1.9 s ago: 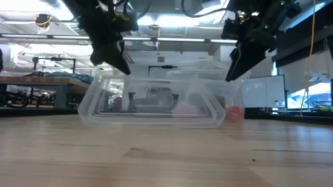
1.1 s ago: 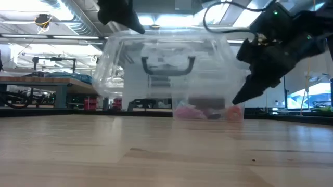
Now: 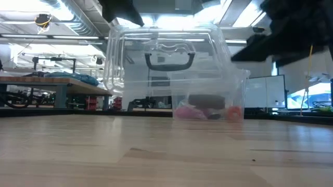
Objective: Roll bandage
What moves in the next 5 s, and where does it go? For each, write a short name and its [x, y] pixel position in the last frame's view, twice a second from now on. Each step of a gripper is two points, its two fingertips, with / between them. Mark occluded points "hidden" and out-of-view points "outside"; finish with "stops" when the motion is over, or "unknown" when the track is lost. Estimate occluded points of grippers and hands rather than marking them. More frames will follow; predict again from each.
clear plastic lid with handle: [168, 60] [154, 88] [141, 116] [138, 121] [138, 122] [138, 122] [139, 121] [144, 114] [157, 85] [169, 56] [186, 35]
robot's left gripper: [144, 25]/[144, 25] [153, 20]/[153, 20] [172, 37]/[172, 37] [153, 61]/[156, 59] [118, 90]/[120, 94] [76, 97]/[85, 92] [66, 124]/[82, 117] [85, 118]/[99, 112] [88, 109]/[100, 102] [83, 90]/[90, 85] [127, 19]/[131, 12]
robot's right gripper: [249, 43]/[234, 51] [229, 96]/[221, 90] [240, 113]/[230, 103] [247, 70]/[235, 70] [219, 99]/[208, 89] [200, 96]/[199, 99] [190, 111]/[194, 116] [192, 108]/[193, 118] [193, 96]/[191, 109] [194, 71]/[193, 73] [211, 28]/[211, 30]

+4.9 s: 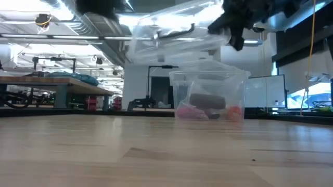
clear plastic lid with handle: [180, 33] [200, 47] [207, 61] [212, 66] [216, 68] [220, 69] [217, 71] [213, 69] [211, 69] [210, 68] [207, 69]
clear plastic box with supplies: [209, 95] [209, 95] [209, 95] [211, 95] [214, 95] [217, 95] [216, 95] [212, 95] [210, 95] stops
robot's left gripper: [119, 30]/[123, 22] [142, 13]/[146, 10] [162, 13]/[167, 10] [186, 51]/[191, 50] [179, 75]/[184, 74] [178, 77]/[183, 76] [176, 62]/[181, 62] [166, 73]/[170, 73] [156, 70]/[161, 71] [174, 65]/[179, 64] [174, 73]/[179, 72]
robot's right gripper: [207, 30]/[207, 33] [223, 40]/[223, 42] [234, 56]/[235, 62] [236, 62]/[240, 72] [238, 59]/[243, 68] [251, 64]/[258, 70] [246, 65]/[253, 71] [242, 69]/[248, 76] [245, 68]/[249, 76] [244, 64]/[249, 72] [244, 55]/[249, 62]

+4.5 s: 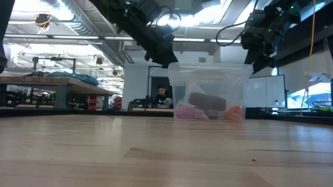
clear plastic lid with handle: [210, 68] [207, 69] [204, 69] stops
robot's left gripper: [174, 65]/[179, 64] [174, 73]/[179, 72] [165, 71]/[169, 71] [168, 75]/[173, 75] [167, 77]/[172, 76] [168, 48]/[172, 47] [155, 29]/[155, 27] [124, 24]/[124, 24] [108, 47]/[108, 47] [96, 42]/[95, 41] [90, 47]/[90, 46]
robot's right gripper: [244, 64]/[249, 72] [244, 55]/[249, 62] [227, 47]/[229, 55] [223, 73]/[225, 77] [223, 74]/[225, 79] [215, 50]/[217, 58] [230, 34]/[230, 38] [253, 24]/[253, 24] [270, 28]/[269, 29] [264, 44]/[264, 45] [265, 45]/[264, 46]

